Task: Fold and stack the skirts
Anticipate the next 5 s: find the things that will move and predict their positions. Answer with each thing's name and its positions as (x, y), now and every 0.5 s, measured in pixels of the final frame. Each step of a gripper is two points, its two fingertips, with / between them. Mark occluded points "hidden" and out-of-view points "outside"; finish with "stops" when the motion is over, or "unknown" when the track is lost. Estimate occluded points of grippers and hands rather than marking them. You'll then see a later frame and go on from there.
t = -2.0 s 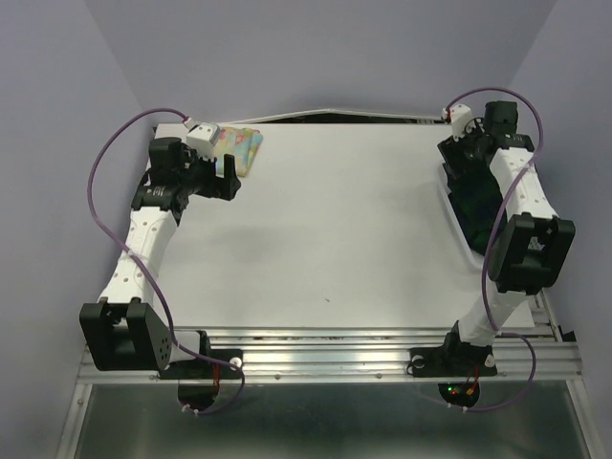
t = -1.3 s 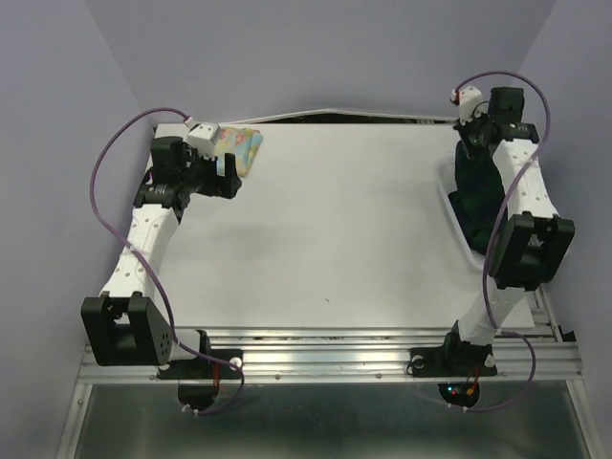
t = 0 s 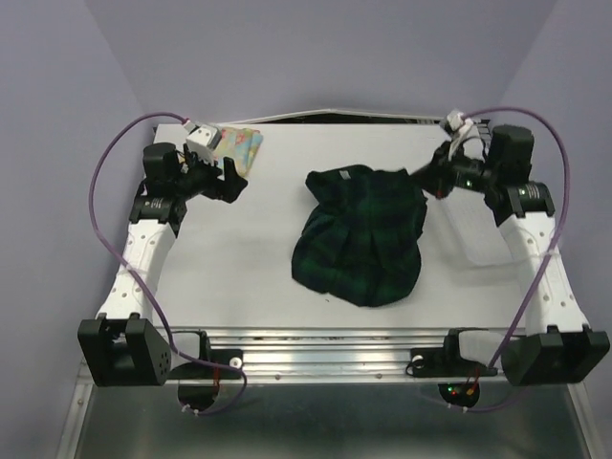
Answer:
dark green plaid skirt: (362, 234) (366, 241) (369, 248) (363, 236) (343, 196) (323, 156) (328, 179) (333, 101) (327, 152) (321, 216) (321, 228)
robot's left gripper: (223, 171)/(247, 181) (271, 186)/(279, 210) (317, 170)/(312, 196) (334, 178)/(330, 192) (318, 168)/(318, 168) (240, 102)/(240, 102) (245, 124)/(245, 124) (243, 57)/(243, 57) (248, 147)/(248, 147) (243, 235)/(243, 255) (232, 210)/(242, 232)
robot's right gripper: (407, 179)/(407, 179) (434, 252)/(434, 252) (437, 255)/(437, 255) (438, 258)/(438, 258) (446, 227)/(446, 227) (440, 121)/(440, 121) (423, 117)/(423, 117) (423, 51)/(423, 51) (406, 146)/(406, 146) (403, 268)/(408, 237) (399, 217)/(414, 193)

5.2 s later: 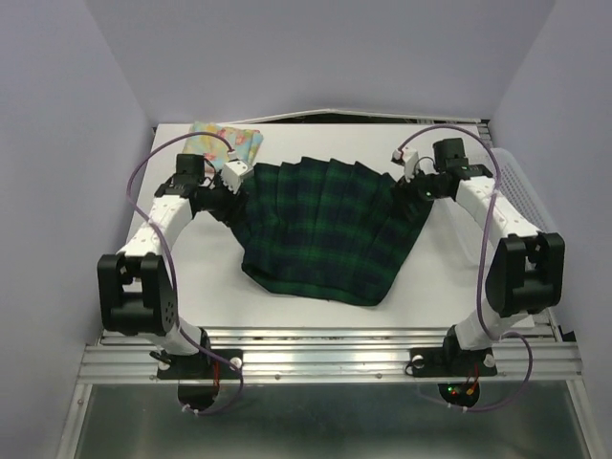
dark green plaid skirt: (321, 228) (321, 228) (321, 228) (321, 228) (321, 228) (321, 228) (321, 227) (321, 227) (322, 216) (320, 196) (314, 166)
robot's left gripper: (236, 207)/(248, 218) (234, 235)/(247, 245) (249, 239)/(256, 261) (247, 252)/(257, 269) (228, 224)/(243, 245) (229, 249)/(227, 277) (253, 251)/(246, 276) (254, 242)/(252, 268) (257, 257)/(257, 258) (221, 157)/(223, 158) (208, 110)/(210, 112)
robot's right gripper: (390, 216)/(403, 202) (385, 251)/(391, 239) (376, 288)/(378, 274) (386, 299)/(385, 283) (384, 304)/(379, 282) (374, 295)/(374, 295) (377, 287)/(377, 287) (377, 285)/(377, 285) (379, 272)/(379, 272) (417, 136)/(417, 136) (403, 101)/(403, 101)

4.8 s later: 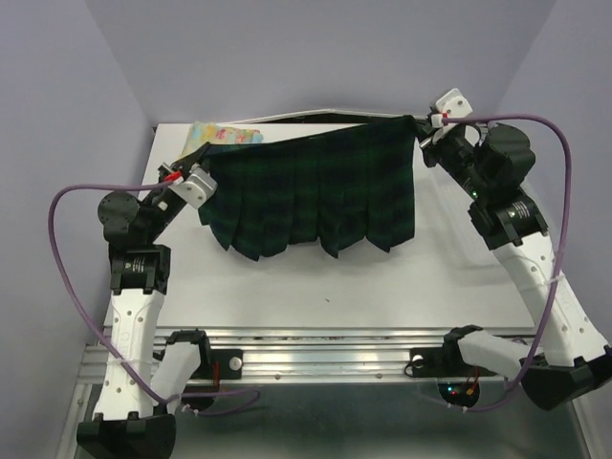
dark green plaid skirt: (316, 188) (312, 131) (311, 145) (314, 184) (315, 218) (317, 219) (314, 226) (308, 241) (306, 236) stops
robot's left gripper: (209, 142)/(211, 144) (225, 73)/(228, 74) (232, 75)/(234, 77) (249, 239)/(249, 241) (241, 243)/(240, 265) (222, 192)/(236, 204) (248, 220)/(254, 223) (287, 180)/(292, 185) (239, 124)/(257, 133) (216, 222)/(226, 242) (223, 250)/(226, 274)
robot's right gripper: (417, 117)/(417, 117) (400, 59)/(400, 59) (404, 76)/(404, 76) (390, 243)/(390, 243) (402, 274)/(398, 242) (380, 186)/(389, 169) (379, 239)/(384, 225) (331, 309)/(328, 288) (325, 296)/(327, 264) (336, 336)/(337, 304) (336, 344)/(339, 314)

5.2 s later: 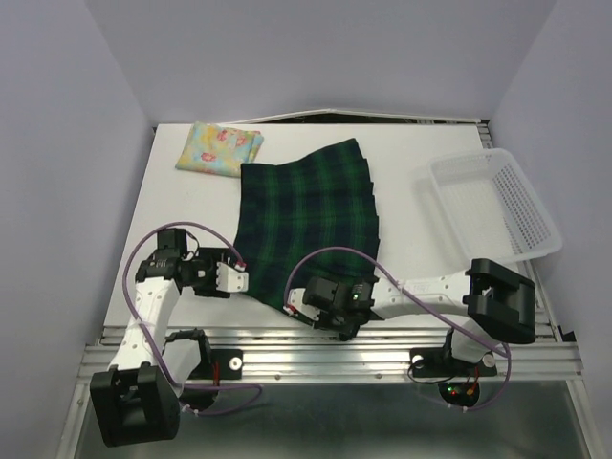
dark green plaid skirt: (306, 235) (306, 235) (305, 227) (303, 219) (307, 230) (307, 234) (301, 227) (297, 227) (297, 222) (298, 219) (305, 206)
robot's left gripper: (224, 258)/(223, 283) (226, 277)/(224, 289) (225, 253)/(225, 253) (222, 249)/(222, 249) (223, 261)/(223, 261) (224, 225)/(224, 225) (224, 224)/(224, 224) (220, 227)/(220, 227) (211, 196)/(220, 201) (223, 226)/(224, 227) (230, 248)/(235, 253)
robot's right gripper: (336, 321)/(337, 320) (333, 315)/(333, 315) (335, 266)/(335, 266) (348, 248)/(348, 248) (358, 232)/(358, 232) (343, 172)/(343, 172) (320, 165)/(320, 165) (318, 184)/(325, 158) (326, 161)/(344, 134) (341, 240)/(353, 226) (357, 190)/(369, 175)

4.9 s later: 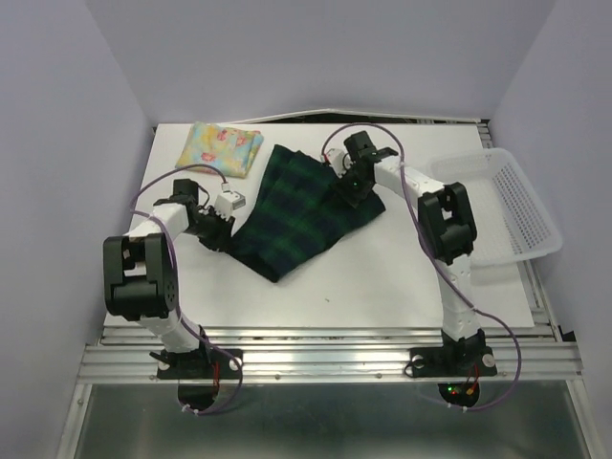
dark green plaid skirt: (300, 209) (322, 190) stops
robot's left gripper: (230, 247)/(232, 249) (232, 223)/(240, 229) (248, 213)/(255, 222) (270, 237)/(273, 239) (273, 242)/(276, 242) (274, 243)/(276, 243) (276, 243)/(277, 242) (267, 244)/(270, 243) (279, 240)/(281, 240) (285, 237)/(287, 236) (286, 233)/(287, 233)
robot's right gripper: (352, 206)/(363, 193) (351, 162)/(365, 144) (320, 215)/(328, 197) (303, 244)/(308, 223) (308, 251)/(309, 229) (309, 243)/(310, 232) (303, 231)/(303, 231) (302, 239)/(302, 239) stops

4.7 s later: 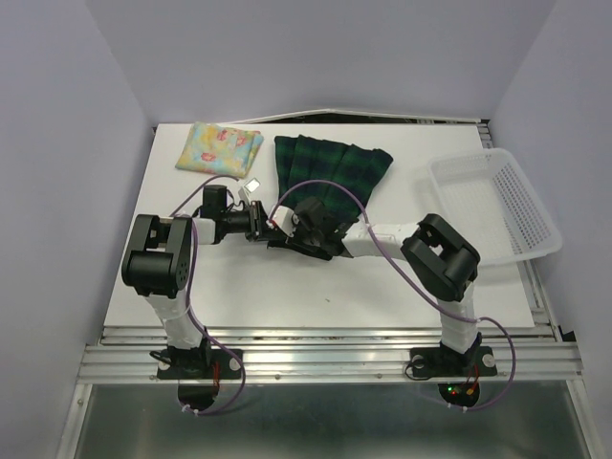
dark green plaid skirt: (324, 190) (324, 190) (324, 190) (325, 192) (335, 198) (338, 194) (338, 194) (335, 195) (327, 213) (315, 240) (301, 252)
robot's left gripper: (285, 235)/(287, 235) (287, 235)/(288, 234) (287, 239)/(287, 238) (286, 240)/(286, 240) (277, 237)/(284, 236) (293, 237)/(294, 262) (305, 236)/(301, 257) (307, 238)/(306, 240) (300, 261)/(299, 264) (299, 268)/(298, 271) (305, 250)/(305, 253)
robot's right gripper: (300, 238)/(300, 238) (300, 238)/(300, 238) (301, 259)/(311, 236) (318, 240)/(324, 240) (325, 256)/(330, 257) (327, 234)/(335, 233) (321, 234)/(328, 232) (319, 231)/(324, 230) (318, 210)/(331, 205) (309, 243)/(317, 242) (299, 257)/(306, 254)

